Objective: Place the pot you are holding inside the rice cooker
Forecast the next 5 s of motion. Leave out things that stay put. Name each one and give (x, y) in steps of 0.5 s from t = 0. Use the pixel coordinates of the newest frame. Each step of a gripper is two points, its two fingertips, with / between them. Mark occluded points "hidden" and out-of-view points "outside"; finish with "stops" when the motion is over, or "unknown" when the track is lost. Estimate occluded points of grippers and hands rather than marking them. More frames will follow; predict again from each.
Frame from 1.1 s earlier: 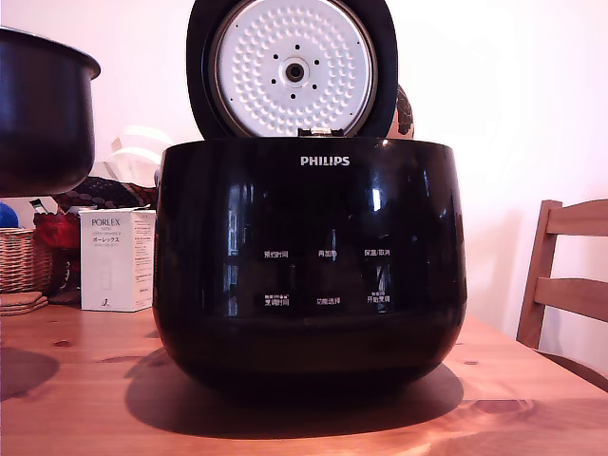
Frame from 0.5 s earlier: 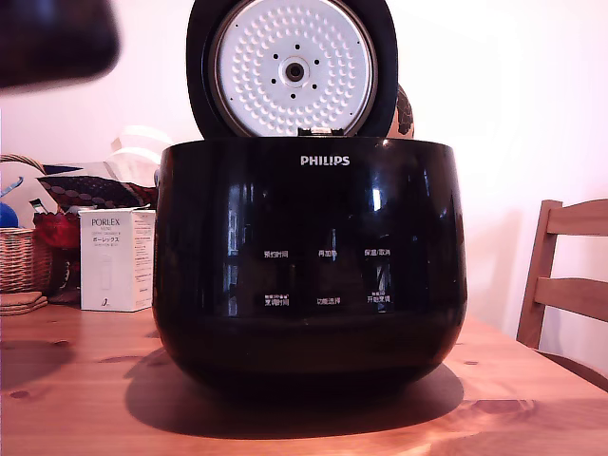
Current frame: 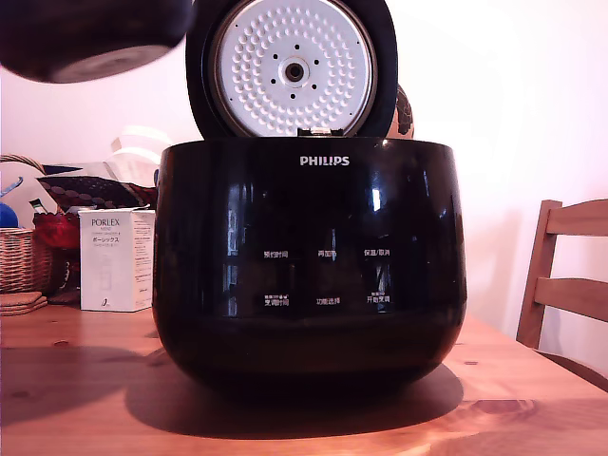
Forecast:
black inner cooking pot: (82, 4) (168, 21) (248, 52) (286, 72) (282, 85) (286, 94) (290, 108) (291, 123) (291, 124) (295, 135) (298, 152)
black robot gripper: outside outside (256, 42)/(250, 46) (299, 70)/(292, 72) (298, 88)/(291, 89) (304, 99)/(297, 99) (310, 117)/(303, 116) (315, 137)/(308, 134) (317, 138)/(309, 135) (320, 140)/(311, 137) (322, 142)/(312, 139)

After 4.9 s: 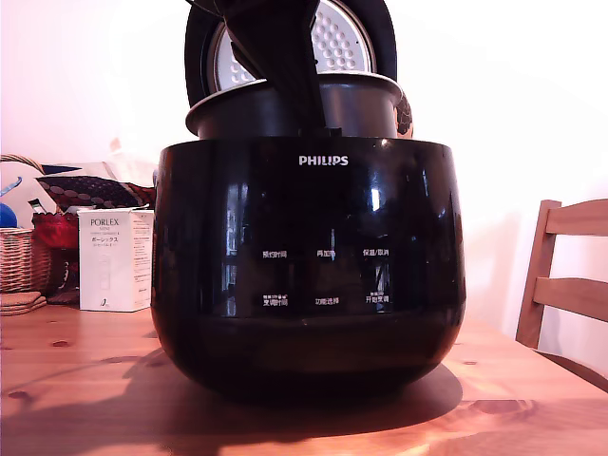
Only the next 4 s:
black inner cooking pot: (298, 152) (297, 152) (300, 157) (303, 183) (304, 196) (305, 204) stops
black robot gripper: (322, 142)/(313, 139) (320, 142)/(311, 139) (324, 142)/(315, 138) (318, 134)/(307, 129) (328, 116)/(318, 113) (340, 100)/(331, 98) outside outside outside

